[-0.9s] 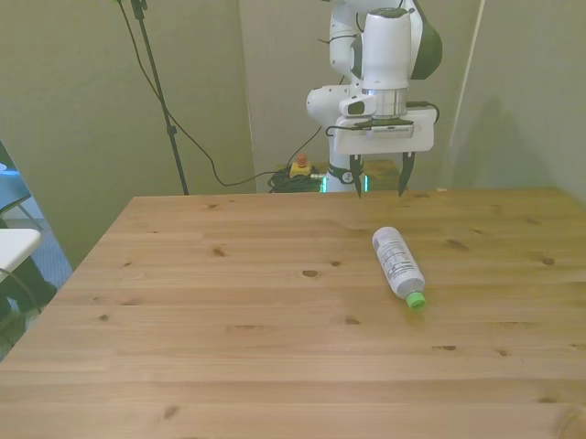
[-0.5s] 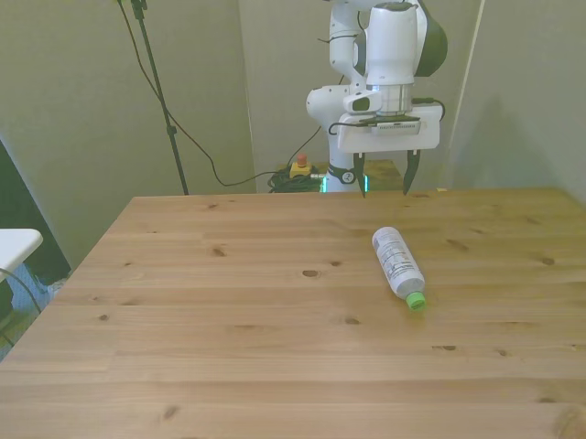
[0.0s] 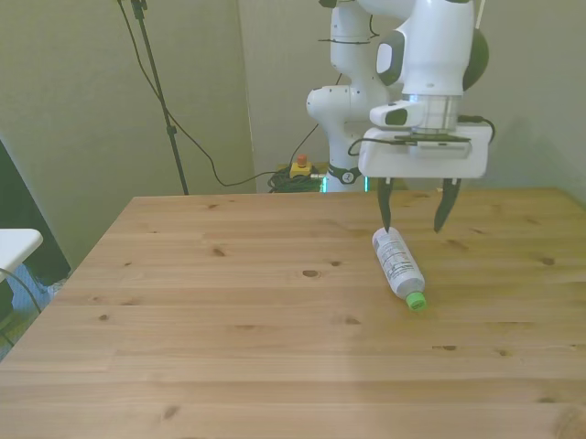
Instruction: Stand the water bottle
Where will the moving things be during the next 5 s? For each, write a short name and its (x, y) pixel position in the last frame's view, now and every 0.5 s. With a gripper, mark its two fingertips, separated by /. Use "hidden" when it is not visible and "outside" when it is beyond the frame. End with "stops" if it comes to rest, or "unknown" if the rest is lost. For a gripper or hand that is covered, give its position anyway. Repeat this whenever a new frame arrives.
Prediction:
white-labelled bottle with green cap: (398, 265) (398, 265) (398, 265) (398, 265) (394, 267) (400, 268) (388, 266) (362, 262) (334, 277) (338, 325) (350, 356)
white robot gripper with dark fingers: (387, 232)/(436, 232) (391, 290)/(440, 293) (383, 303)/(431, 306) (379, 307)/(428, 312) (387, 308)/(418, 311) (393, 309)/(416, 313) (375, 287)/(398, 295) (343, 251)/(367, 263) (314, 255)/(341, 270) (317, 293)/(347, 311) (329, 319)/(358, 338)

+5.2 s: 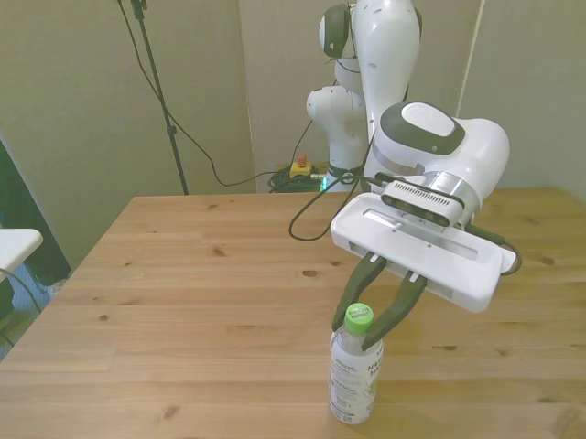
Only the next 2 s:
white robot gripper with dark fingers: (333, 330)/(363, 349) (327, 331)/(363, 353) (321, 291)/(385, 322) (344, 253)/(399, 274) (366, 215)/(413, 227)

